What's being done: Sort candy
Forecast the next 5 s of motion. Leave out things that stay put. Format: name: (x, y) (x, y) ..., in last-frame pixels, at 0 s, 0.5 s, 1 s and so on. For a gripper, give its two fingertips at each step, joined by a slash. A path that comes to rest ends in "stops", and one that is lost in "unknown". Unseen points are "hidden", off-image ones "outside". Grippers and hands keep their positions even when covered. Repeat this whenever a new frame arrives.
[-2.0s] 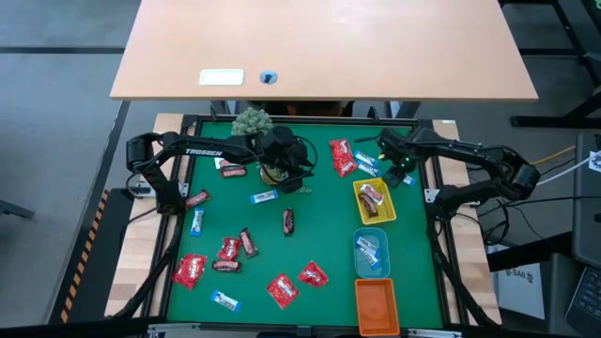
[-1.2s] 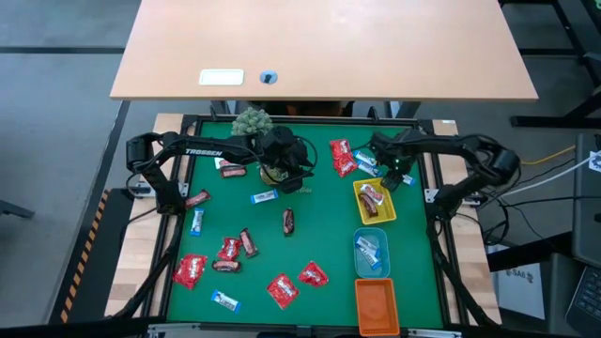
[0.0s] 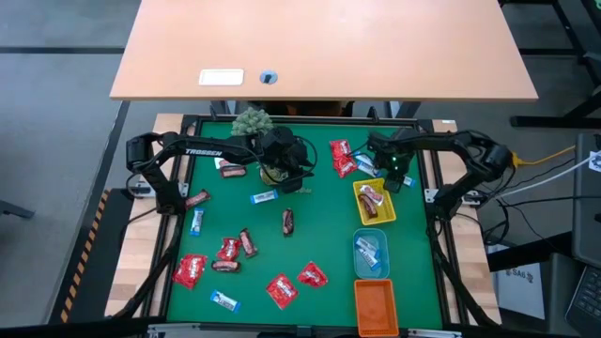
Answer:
blue and white candy bar: (404, 179) (401, 172) (387, 178) (389, 219) (382, 245) (371, 264) stops
robot's right gripper: (395, 182)/(397, 176) (394, 173)/(396, 168) (380, 182)/(383, 178) (381, 222)/(381, 216) (374, 250)/(374, 243) (370, 253)/(370, 240) (368, 222)/(368, 209) (359, 169)/(362, 159) (356, 161)/(361, 153) stops

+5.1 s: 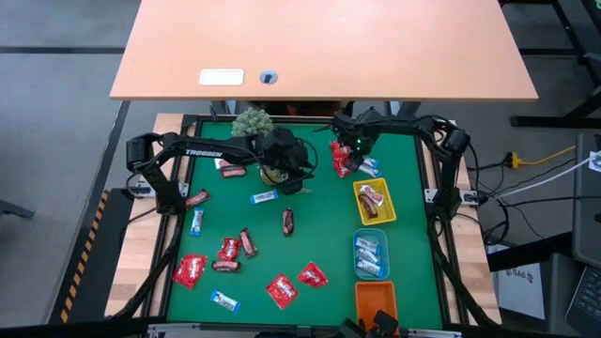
blue and white candy bar: (366, 159) (366, 159) (366, 159) (366, 157) (365, 152) (364, 157) (367, 175) (369, 193) (376, 220) (374, 238) hidden
robot's left gripper: (313, 169)/(314, 177) (315, 175)/(315, 184) (315, 175)/(315, 184) (315, 175)/(315, 184) (315, 175)/(315, 184) (315, 175)/(315, 184) (315, 175)/(315, 184) (310, 191)/(309, 200) (306, 213)/(304, 222) (301, 225)/(300, 234) (290, 227)/(291, 236)
robot's right gripper: (357, 160)/(363, 152) (357, 161)/(362, 153) (357, 162)/(362, 154) (360, 159)/(362, 155) (356, 149)/(358, 145) (358, 147)/(361, 143) (355, 168)/(357, 163) (358, 200)/(358, 194) (368, 232)/(367, 225) (364, 248)/(362, 242) (364, 249)/(362, 243)

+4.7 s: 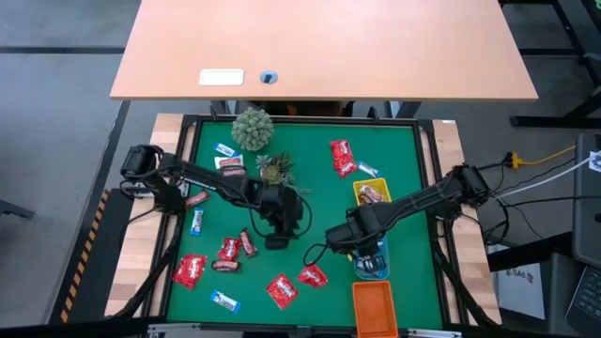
robot's left gripper: (298, 230)/(297, 238) (288, 227)/(289, 236) (284, 216)/(288, 223) (283, 213)/(289, 219) (285, 218)/(291, 223) (300, 221)/(301, 222) (323, 227)/(323, 227) (326, 227)/(326, 227) (326, 227)/(326, 227) (326, 226)/(326, 227) (327, 220)/(327, 227)
robot's right gripper: (364, 249)/(362, 243) (364, 249)/(362, 242) (368, 252)/(363, 236) (375, 248)/(370, 232) (374, 245)/(368, 229) (363, 236)/(357, 220) (341, 231)/(333, 216) (339, 229)/(329, 217) (335, 225)/(333, 221) (334, 221)/(334, 221) (343, 214)/(343, 213)

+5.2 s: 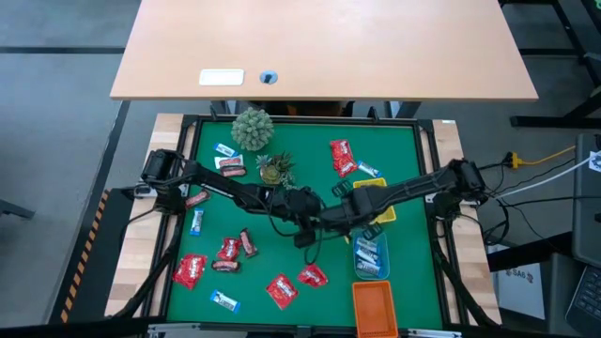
robot's left gripper: (327, 219)/(327, 227) (326, 220)/(327, 228) (328, 218)/(328, 226) (320, 213)/(320, 222) (291, 219)/(291, 227) (273, 225)/(272, 235) (261, 232)/(256, 246) (256, 241)/(247, 252) (253, 241)/(244, 250) (254, 244)/(249, 249) (274, 235)/(270, 242)
robot's right gripper: (354, 208)/(354, 208) (378, 207)/(378, 207) (387, 204)/(387, 204) (387, 189)/(387, 189) (387, 187)/(387, 185) (387, 194)/(387, 181) (387, 194)/(387, 181) (386, 194)/(386, 181) (384, 197)/(385, 183) (376, 201)/(376, 188) (356, 210)/(356, 197)

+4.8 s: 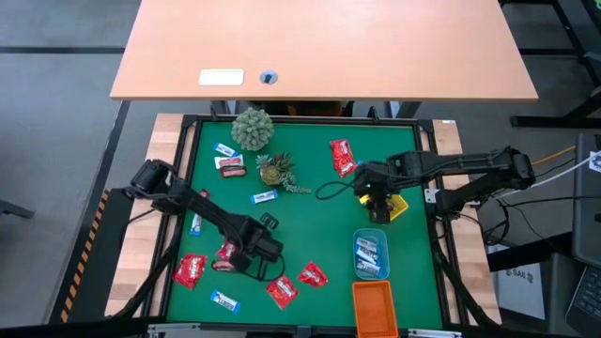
brown candy bar: hidden hidden hidden (328, 209) (330, 207) (332, 205) hidden hidden hidden hidden (375, 192)
robot's left gripper: (265, 240)/(260, 245) (293, 223)/(290, 230) (325, 213)/(324, 220) (333, 210)/(333, 217) (336, 208)/(335, 216) (336, 204)/(336, 212) (336, 197)/(336, 211) (335, 197)/(336, 211) (335, 197)/(336, 211) (335, 197)/(336, 211) (329, 192)/(329, 206)
robot's right gripper: (364, 208)/(364, 195) (347, 210)/(345, 197) (338, 215)/(332, 202) (336, 215)/(328, 202) (334, 212)/(331, 206) (334, 209)/(333, 208) (344, 199)/(344, 199) (376, 194)/(376, 193) (386, 199)/(386, 196) (386, 196)/(384, 187) (362, 187)/(360, 176)

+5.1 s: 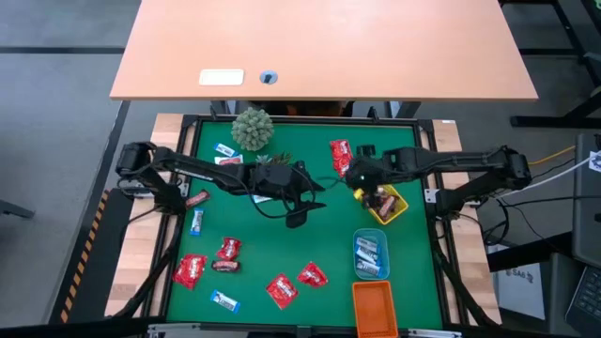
red candy packet: (345, 165) (345, 165) (345, 166) (344, 167) (343, 169) (342, 171) (347, 206) (356, 248) (371, 279) (376, 297) (372, 315)
robot's left gripper: (325, 191)/(325, 206) (316, 189)/(316, 203) (315, 183)/(316, 197) stops
robot's right gripper: (353, 182)/(352, 172) (342, 165)/(345, 152) (337, 164)/(347, 153) (337, 172)/(348, 162) (340, 171)/(346, 165) (339, 173)/(342, 171) (334, 202)/(335, 201) (356, 261)/(356, 260) (378, 295)/(377, 293) (382, 303)/(381, 293) (376, 296)/(375, 285)

